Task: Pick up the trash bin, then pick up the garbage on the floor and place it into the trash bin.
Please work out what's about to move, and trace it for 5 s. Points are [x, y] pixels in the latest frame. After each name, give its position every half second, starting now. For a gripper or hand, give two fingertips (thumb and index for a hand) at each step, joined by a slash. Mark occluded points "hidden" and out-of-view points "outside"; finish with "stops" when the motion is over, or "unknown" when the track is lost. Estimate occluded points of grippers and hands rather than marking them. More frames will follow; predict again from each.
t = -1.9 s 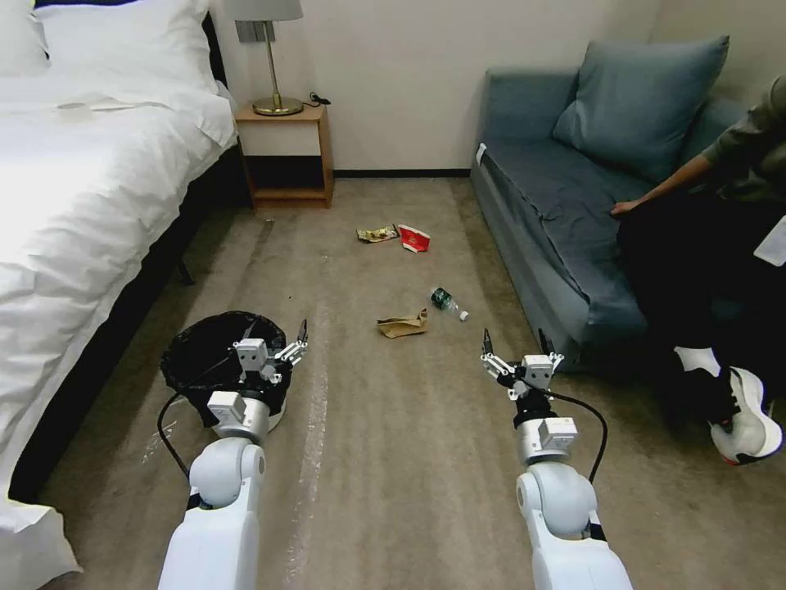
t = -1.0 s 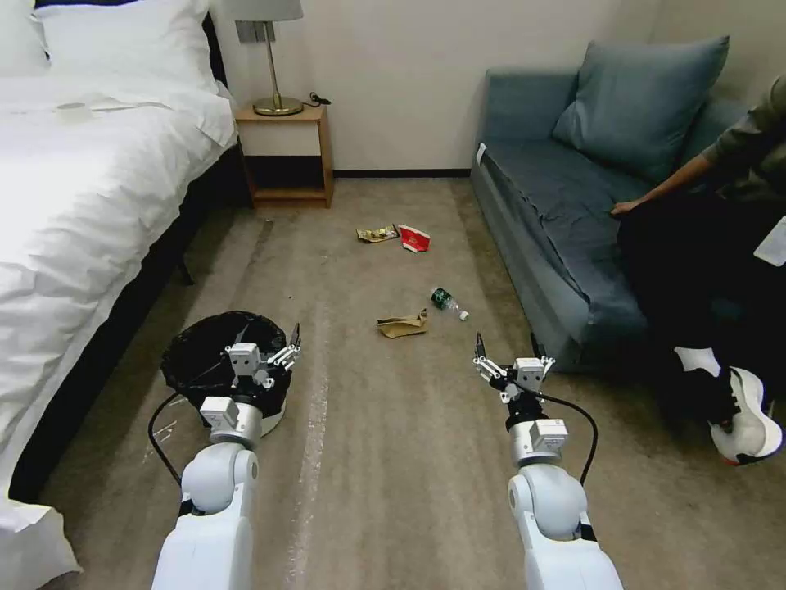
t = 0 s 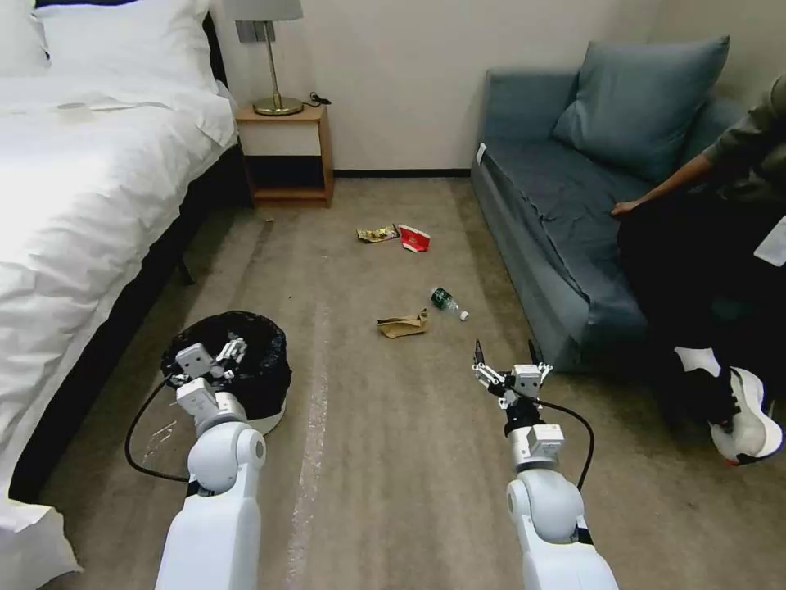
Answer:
trash bin with black liner: [227, 374] [227, 374] [227, 374] [227, 374] [227, 374] [230, 373] [236, 371] [254, 359] [289, 350] [282, 353] [275, 356]
robot's left gripper: [188, 352]/[236, 330] [141, 376]/[182, 340] [145, 389]/[181, 351] [163, 401]/[195, 367] [176, 393]/[188, 379] [178, 393]/[180, 391] [184, 383]/[186, 381] [197, 353]/[199, 352] [233, 333]/[235, 332] [227, 336]/[229, 335] [214, 343]/[217, 342]

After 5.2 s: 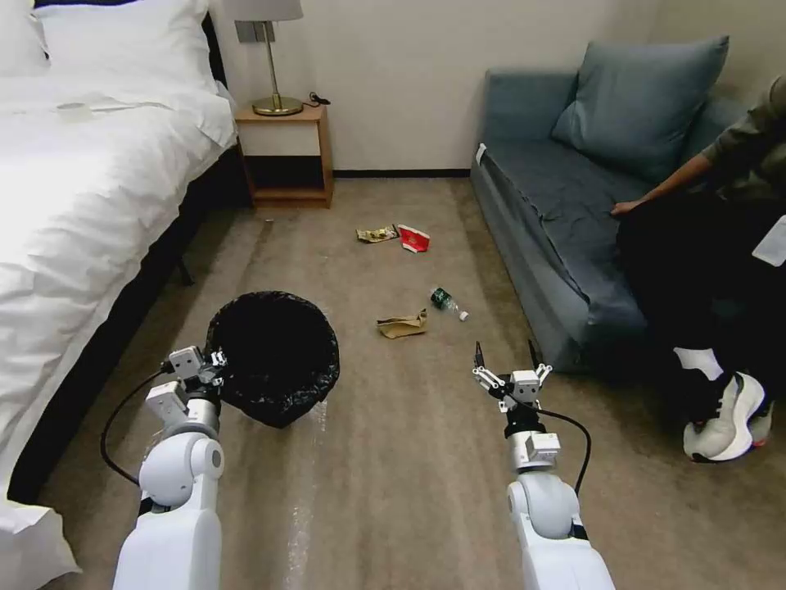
trash bin with black liner: [273, 358] [273, 357] [274, 357] [274, 356] [274, 355] [274, 352] [283, 350] [299, 346] [304, 348] stops
brown paper bag: [403, 326] [403, 347] [403, 367] [404, 391] [407, 419] [407, 455] [408, 470] stops
plastic bottle with green label: [448, 302] [450, 321] [452, 339] [456, 359] [462, 382] [467, 413] [469, 425] stops
red and white paper carton: [414, 238] [414, 250] [415, 262] [417, 275] [420, 290] [421, 308] [422, 316] stops
gold snack wrapper: [377, 234] [376, 245] [374, 256] [374, 268] [376, 281] [375, 298] [375, 305] stops
human hand: [619, 215]/[610, 213] [636, 232]/[626, 228] [653, 248]/[641, 244] [671, 270]/[657, 264] [689, 300]/[675, 291] [714, 327]/[697, 315] [725, 338]/[708, 326] stops
robot's left gripper: [214, 344]/[217, 343] [218, 343]/[220, 342] [216, 343]/[219, 342] [215, 342]/[217, 341] [215, 341]/[218, 340] [215, 332]/[217, 332] [219, 336]/[221, 335] [254, 327]/[257, 327] [249, 332]/[251, 332] stops
robot's right gripper: [529, 343]/[478, 345] [532, 344]/[481, 346] [531, 345]/[480, 348] [529, 347]/[478, 350] [523, 346]/[472, 350] [515, 342]/[466, 348] [503, 344]/[456, 353] [477, 384]/[437, 388] [464, 431]/[426, 437] [459, 459]/[423, 463] [446, 455]/[425, 458]

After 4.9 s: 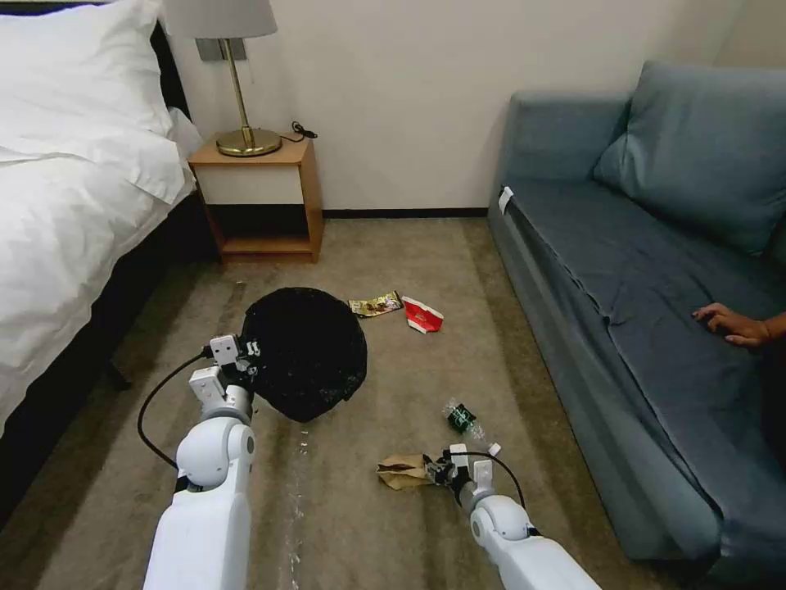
brown paper bag: [411, 471] [422, 470] [421, 468] [408, 393] [363, 323] [308, 321] [307, 346] [307, 368] [307, 374] stops
robot's right gripper: [449, 456]/[424, 458] [442, 455]/[437, 455] [438, 452]/[438, 452] [432, 386]/[432, 386] [400, 290]/[399, 290] [327, 297]/[327, 297] [330, 312]/[317, 314] [341, 313]/[302, 321] [391, 271]/[345, 277] [420, 314]/[386, 335] [451, 362]/[428, 389]

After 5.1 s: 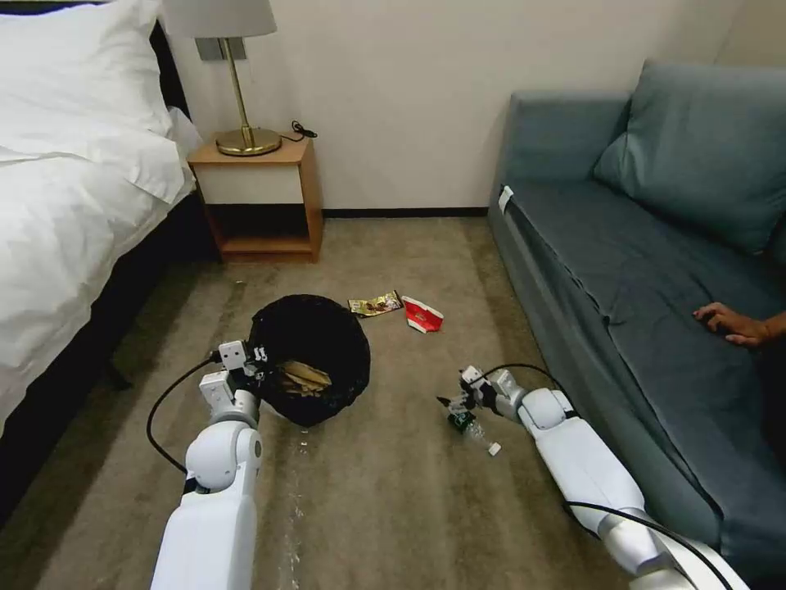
brown paper bag: [305, 377] [306, 380] [305, 381] [306, 377] [309, 381] [313, 383] [314, 380] [319, 373] [322, 367] stops
plastic bottle with green label: [469, 425] [469, 425] [469, 424] [470, 420] [472, 399] [397, 283] [313, 310] [306, 342] [300, 368] stops
robot's left gripper: [255, 339]/[258, 339] [258, 341]/[260, 341] [258, 343]/[261, 343] [258, 340]/[260, 339] [262, 343]/[264, 342] [265, 344]/[268, 344] [265, 341]/[268, 340] [268, 338]/[271, 337] [269, 334]/[271, 333] stops
robot's right gripper: [460, 371]/[437, 398] [476, 390]/[454, 417] [475, 413]/[456, 434] [470, 413]/[462, 420] [469, 391]/[464, 394] [411, 284]/[404, 287] [319, 302]/[311, 306] [326, 314]/[306, 326] [344, 303]/[301, 326] [458, 285]/[411, 291] [510, 322]/[463, 325]

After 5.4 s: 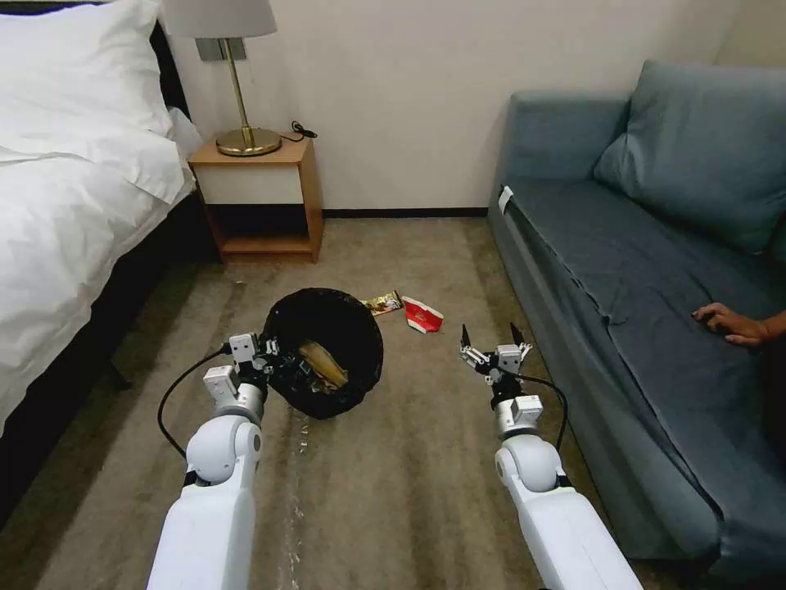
trash bin with black liner: [322, 352] [323, 354] [316, 354] [314, 354] [311, 355] [306, 355] [298, 354] stops
brown paper bag: [323, 365] [323, 368] [318, 368] [315, 368] [312, 369] [308, 368] [301, 367] [297, 369] stops
plastic bottle with green label: [298, 371] [298, 373] [293, 373] [291, 374] [288, 375] [283, 374] [276, 374] [272, 376] stops
red and white paper carton: [422, 316] [423, 318] [424, 330] [424, 341] [427, 360] [428, 382] [428, 401] [428, 410] [427, 417] stops
gold snack wrapper: [375, 305] [375, 307] [376, 319] [376, 328] [376, 345] [374, 364] [372, 382] [371, 390] stops
human hand: [725, 338]/[707, 326] [730, 343]/[712, 330] [748, 362]/[729, 349] [760, 378]/[742, 364] [777, 400]/[760, 387] [784, 413]/[771, 402] outside outside outside outside outside
robot's left gripper: [271, 331]/[273, 330] [270, 334]/[272, 334] [265, 334]/[268, 334] [263, 334]/[265, 334] [260, 335]/[263, 334] [256, 336]/[258, 335] [243, 337]/[245, 337] stops
robot's right gripper: [510, 325]/[464, 328] [509, 326]/[463, 329] [507, 328]/[461, 331] [504, 329]/[459, 332] [500, 332]/[455, 335] [498, 333]/[453, 338] [488, 338]/[444, 344] [461, 343]/[419, 356] [427, 384]/[401, 413] [439, 395]/[416, 422] [452, 417]/[430, 443]

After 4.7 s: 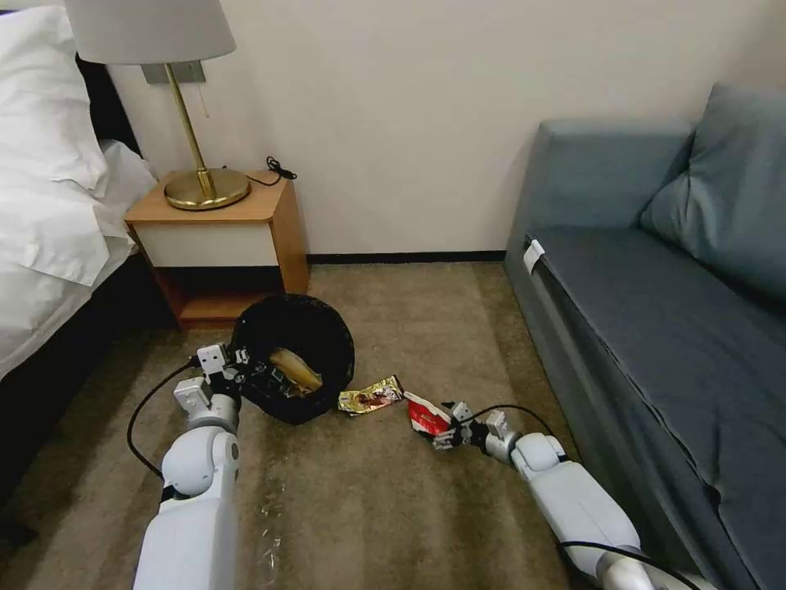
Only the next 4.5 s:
trash bin with black liner: [292, 358] [294, 358] [296, 358] [297, 358] [298, 357] [303, 357] [309, 356] [308, 353] [294, 352] [283, 346]
brown paper bag: [295, 371] [296, 371] [298, 371] [299, 370] [300, 369] [305, 368] [308, 365] [308, 362] [297, 361] [287, 354]
plastic bottle with green label: [270, 379] [272, 379] [274, 378] [275, 377] [276, 377] [281, 377] [286, 375] [285, 373] [273, 371] [263, 364]
red and white paper carton: [427, 417] [428, 418] [429, 420] [429, 401] [399, 334] [328, 293] [292, 329] [309, 357] [317, 361] [309, 355]
robot's left gripper: [239, 341]/[241, 340] [241, 341]/[243, 341] [242, 341]/[244, 341] [244, 340]/[246, 339] [248, 342]/[250, 342] [248, 337]/[250, 336] [255, 337]/[257, 337] [261, 337]/[263, 336] [240, 336]/[242, 336] [228, 330]/[230, 329]
robot's right gripper: [443, 403]/[420, 430] [447, 420]/[430, 441] [441, 427]/[435, 433] [438, 427]/[438, 427] [429, 336]/[429, 336] [331, 307]/[331, 307] [306, 344]/[306, 344] [318, 348]/[304, 359] [371, 281]/[333, 298] [411, 329]/[376, 343]

